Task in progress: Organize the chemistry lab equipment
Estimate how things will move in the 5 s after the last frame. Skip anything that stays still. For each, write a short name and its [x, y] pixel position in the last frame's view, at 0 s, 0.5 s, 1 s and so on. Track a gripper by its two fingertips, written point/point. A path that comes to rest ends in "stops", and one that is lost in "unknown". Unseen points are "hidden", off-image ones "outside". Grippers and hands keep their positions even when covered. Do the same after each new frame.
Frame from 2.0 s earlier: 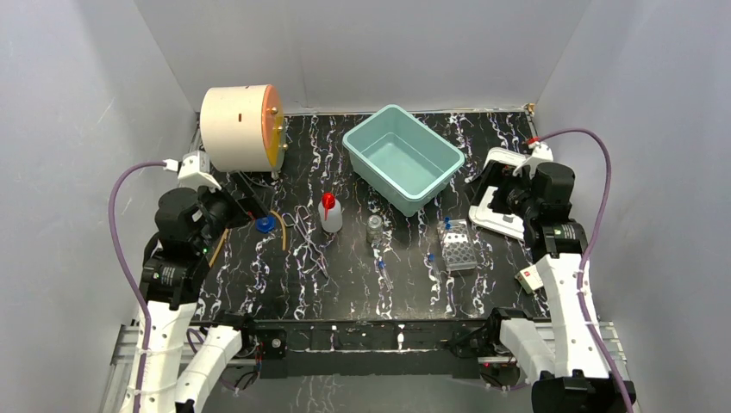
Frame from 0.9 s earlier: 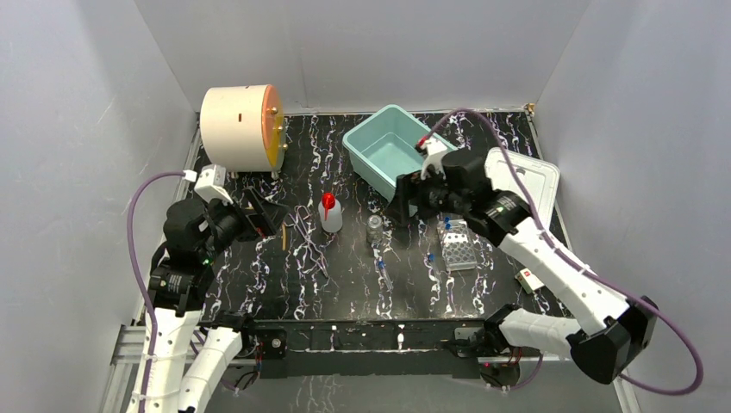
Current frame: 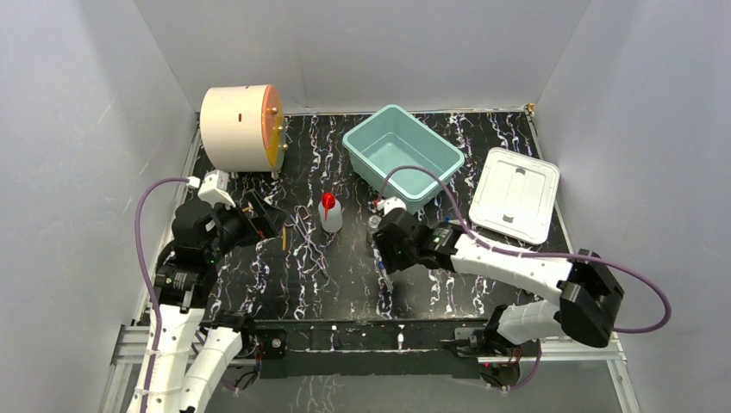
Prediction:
blue-capped test tube: [385, 275] hidden hidden hidden [403, 241] [402, 237] [400, 232] [400, 231] [388, 240] [390, 244] [396, 244]
robot's left gripper: [259, 220]/[288, 212] [260, 222]/[289, 213] [262, 223]/[290, 214] [279, 235]/[302, 225] [308, 252]/[323, 240] [370, 256]/[388, 252] [394, 245]/[403, 243] [400, 244]/[403, 244] [386, 253]/[389, 255] [384, 253]/[387, 255] [372, 242]/[392, 262]
robot's right gripper: [385, 263]/[400, 256] [380, 276]/[392, 271] [381, 270]/[386, 269] [382, 266]/[386, 264] [399, 237]/[403, 238] [398, 231]/[402, 232] [397, 226]/[401, 227] [394, 224]/[404, 229] [391, 223]/[405, 226] [386, 234]/[391, 235] [388, 233]/[390, 233]

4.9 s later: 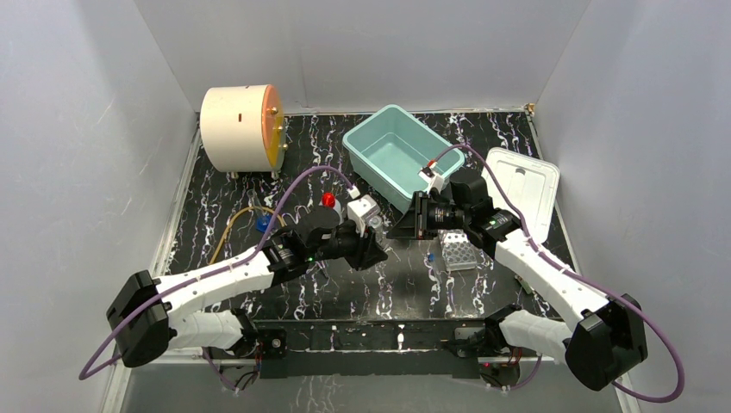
blue-capped test tube: [391, 245] [420, 241] [441, 237] [444, 234] [447, 231] [448, 231] [449, 231] [447, 230] [446, 229] [446, 227] hidden
robot's left gripper: [382, 250]/[388, 257] [354, 234]/[379, 253] [347, 236]/[374, 251] [345, 236]/[373, 250] stops
robot's right gripper: [387, 234]/[389, 234] [413, 235]/[415, 235] [452, 228]/[455, 228] [456, 224]/[460, 225] [458, 220]/[461, 220] [454, 226]/[458, 226] [451, 226]/[455, 226] stops

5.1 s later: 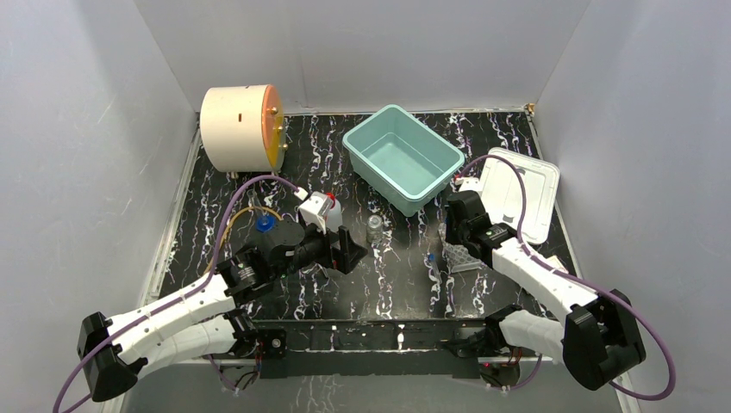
robot's right gripper: [451, 231]/[454, 231] [448, 230]/[456, 230] [450, 230]/[457, 230] [452, 229]/[455, 229] [451, 228]/[454, 228] [452, 229]/[455, 229] [452, 229]/[455, 229] [450, 225]/[453, 224] [445, 229]/[464, 229] [436, 242]/[448, 241] [430, 265]/[444, 264]

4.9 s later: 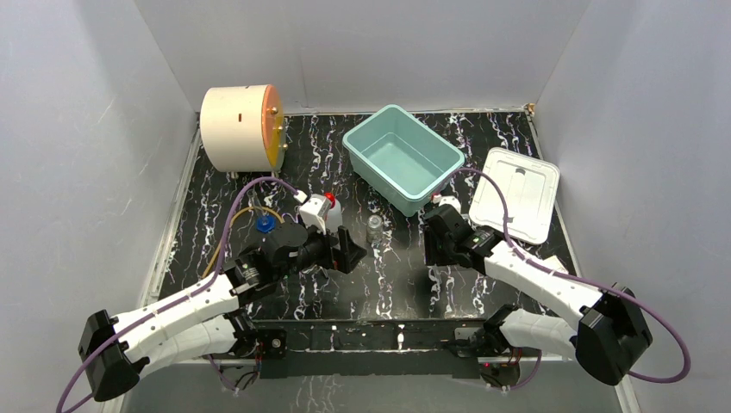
blue-capped test tube: [433, 268] [433, 268] [430, 265] [420, 251] [407, 236] [398, 236] [394, 237] [390, 240] stops
robot's left gripper: [338, 240]/[366, 250] [339, 240]/[367, 250] [342, 243]/[369, 252] [357, 257]/[380, 262] [371, 258]/[388, 261] [389, 254]/[402, 255] [395, 252]/[401, 251] [395, 255]/[397, 255] [383, 258]/[386, 259] [379, 259]/[381, 261] [374, 256]/[384, 263]
robot's right gripper: [428, 257]/[442, 256] [427, 265]/[439, 265] [430, 260]/[434, 260] [412, 244]/[417, 244] [405, 226]/[408, 227] [395, 226]/[398, 227] [392, 226]/[396, 227] [386, 227]/[399, 231] [385, 227]/[396, 227] [386, 234]/[390, 234] [384, 234]/[387, 234]

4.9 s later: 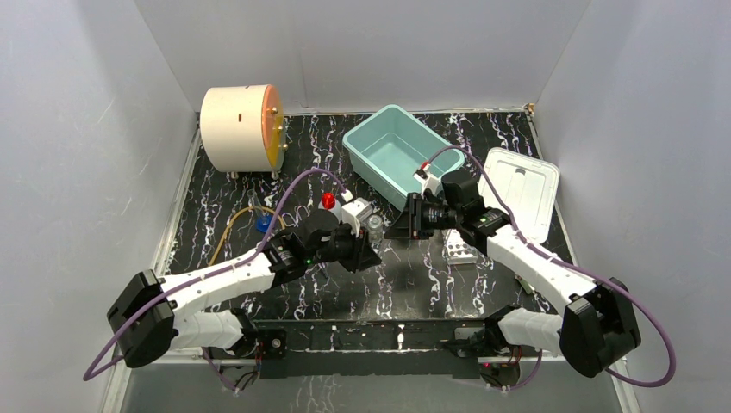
blue-capped test tube: [383, 245] [406, 239] [433, 231] [450, 225] [451, 223] [451, 224] [451, 224] [451, 223] [449, 222] [448, 224] hidden
robot's left gripper: [378, 259]/[381, 261] [362, 248]/[384, 263] [352, 246]/[378, 257] [343, 247]/[370, 254] [341, 246]/[369, 253] [339, 245]/[367, 252] stops
robot's right gripper: [384, 234]/[387, 235] [393, 234]/[395, 234] [435, 223]/[439, 223] [459, 219]/[463, 219] [459, 226]/[463, 227] [460, 224]/[464, 224] [459, 225]/[463, 226] [457, 224]/[461, 225] [454, 225]/[459, 225] [453, 228]/[458, 228] [450, 229]/[458, 229]

